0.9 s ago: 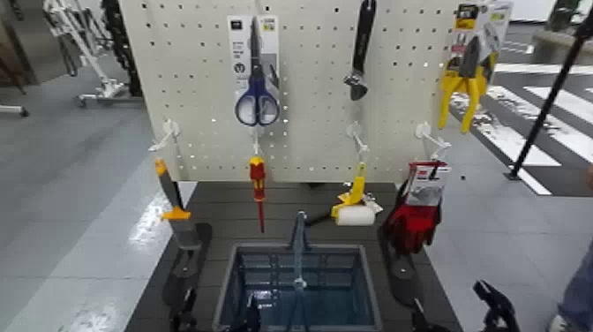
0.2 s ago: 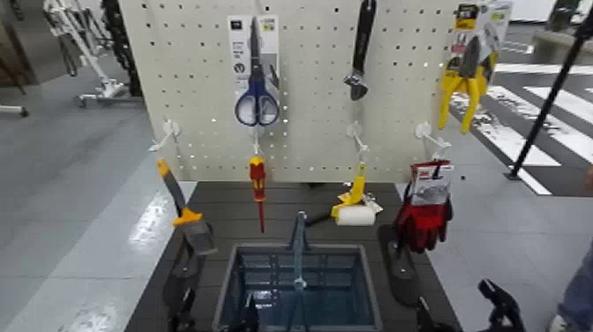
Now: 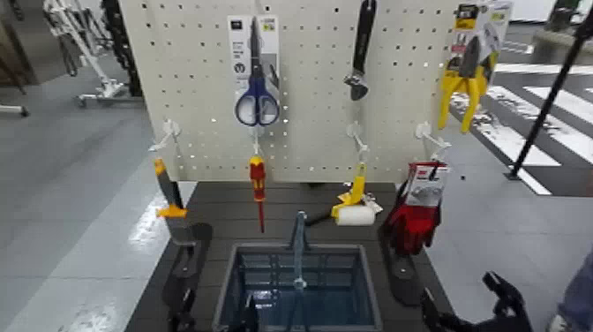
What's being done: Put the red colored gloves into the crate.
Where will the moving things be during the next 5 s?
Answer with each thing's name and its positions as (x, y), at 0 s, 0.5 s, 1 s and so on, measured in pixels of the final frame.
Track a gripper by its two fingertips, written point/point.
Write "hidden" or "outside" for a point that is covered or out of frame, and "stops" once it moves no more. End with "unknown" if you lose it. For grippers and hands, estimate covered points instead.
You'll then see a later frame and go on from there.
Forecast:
red work gloves: (418, 209) (426, 208) (423, 210) (423, 209) (426, 210) (422, 211) (423, 210) (417, 211) (413, 205) (411, 203) (417, 196)
robot's left gripper: (194, 297)/(252, 303) (195, 297)/(253, 304) (199, 296)/(256, 303) (203, 295)/(259, 303) stops
robot's right gripper: (427, 298)/(489, 280) (446, 254)/(500, 236) (452, 221)/(496, 200) (446, 206)/(481, 182) (437, 201)/(463, 177) (427, 197)/(451, 173) (416, 197)/(435, 171) (409, 192)/(423, 173) (411, 183)/(412, 181) (413, 182)/(413, 181) (415, 177)/(416, 175)

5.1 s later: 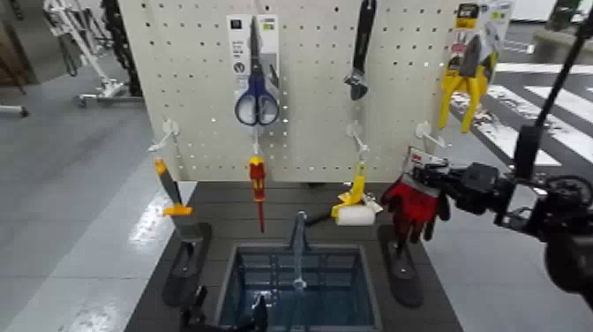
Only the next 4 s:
red work gloves: (418, 194) (422, 191) (385, 215) (347, 250) (338, 269) (330, 288) (327, 295) stops
robot's right gripper: (417, 174)/(418, 173) (422, 169)/(423, 167) (389, 189)/(390, 188) (351, 224)/(352, 223) (333, 254)/(334, 252) (330, 270)/(341, 257) (336, 280)/(357, 252) (353, 273)/(385, 245) (388, 294)/(440, 273)

